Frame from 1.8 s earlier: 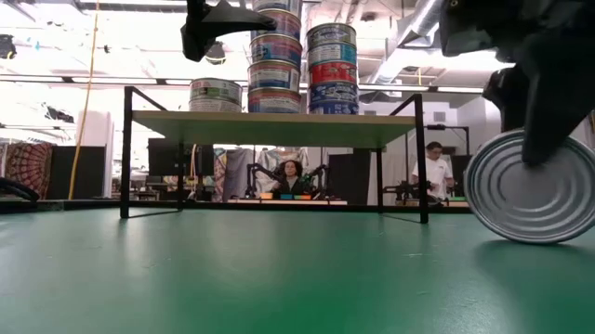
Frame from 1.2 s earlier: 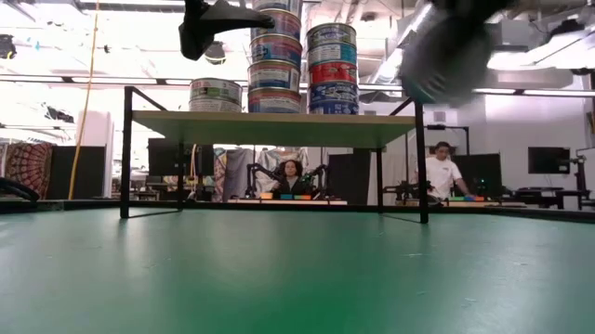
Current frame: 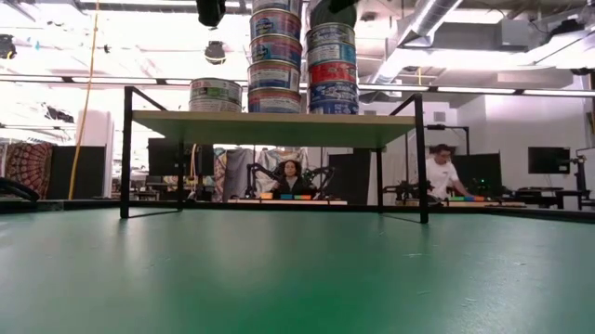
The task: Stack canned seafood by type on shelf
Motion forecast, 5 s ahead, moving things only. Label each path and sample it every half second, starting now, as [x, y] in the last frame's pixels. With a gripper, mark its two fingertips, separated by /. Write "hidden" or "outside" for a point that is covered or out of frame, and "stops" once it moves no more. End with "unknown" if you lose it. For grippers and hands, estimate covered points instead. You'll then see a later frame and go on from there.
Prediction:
robot's right gripper: [336, 8]/outside [333, 14]/[330, 4] [342, 17]/[337, 6] [354, 17]/[346, 7] outside outside/[538, 37] outside outside outside outside [531, 116]/[528, 126]

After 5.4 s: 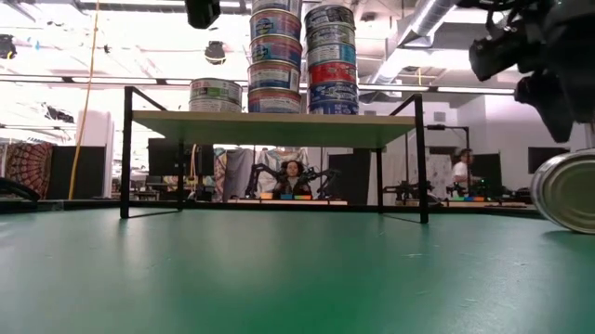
blue-labelled can with gold lid: [580, 191] [589, 191] [549, 142] [475, 82] [400, 37] [341, 0] hidden hidden hidden hidden hidden
robot's left gripper: outside outside outside [325, 59]/[343, 14] [347, 46]/[371, 3] outside outside outside outside outside outside
robot's right gripper: [587, 122]/[567, 142] outside/[592, 179] outside/[584, 170] [437, 9]/[418, 38] outside outside outside outside outside outside outside

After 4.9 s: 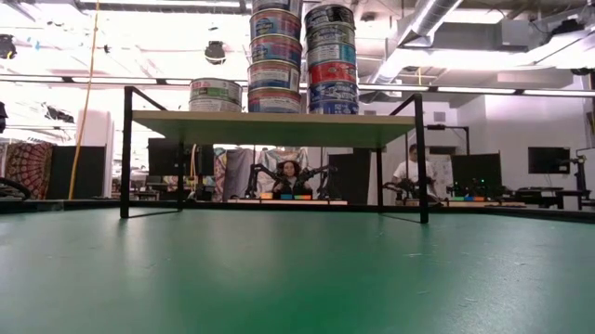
robot's right gripper: outside outside outside outside outside/[542, 46] outside outside outside outside outside outside

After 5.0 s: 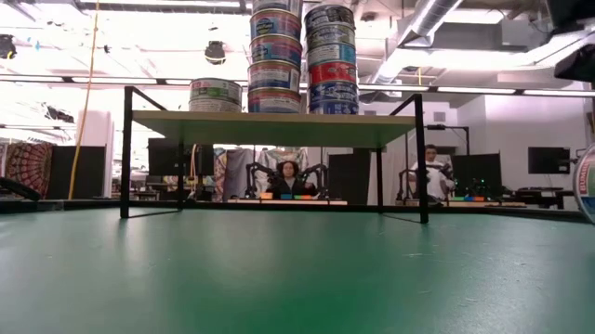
green-labelled tuna can: [593, 185] [593, 183] [511, 45] hidden hidden hidden hidden hidden [205, 45] [214, 60] [219, 57]
robot's left gripper: outside outside outside outside outside outside outside [188, 19]/[186, 26] [195, 31]/[190, 41] [203, 52]/[197, 61] [208, 70]/[201, 81]
robot's right gripper: outside outside [543, 26]/[508, 48] outside outside outside outside outside outside outside outside

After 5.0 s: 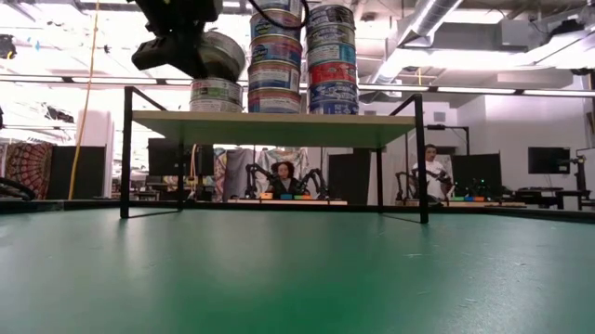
green-labelled tuna can: [219, 57] [218, 59] [220, 61] [216, 61] [210, 61] [209, 63] stops
robot's left gripper: [208, 70]/[201, 81] [211, 72]/[201, 86] [209, 66]/[199, 81] [216, 67]/[203, 81] [217, 64]/[200, 73] [216, 58]/[201, 66] [220, 21]/[210, 7] outside outside [192, 7]/outside [179, 33]/[178, 30]
robot's right gripper: outside outside outside outside outside outside outside outside outside/[459, 14] outside/[469, 29] outside/[483, 20]

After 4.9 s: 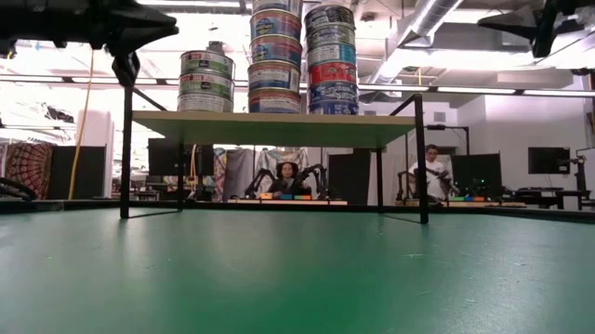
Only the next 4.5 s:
robot's left gripper: [183, 28]/[182, 24] [170, 27]/[170, 27] [170, 15]/[170, 15] [166, 25]/[166, 25] [155, 45]/[155, 45] [150, 53]/[150, 53] [147, 92]/[147, 92] [145, 100]/[145, 100] stops
robot's right gripper: outside/[480, 21] outside/[494, 23] [482, 29]/[473, 68] [476, 29]/[470, 62] [474, 33]/[469, 66] [467, 55]/[465, 84] [463, 79]/[465, 104] [463, 85]/[465, 109] stops

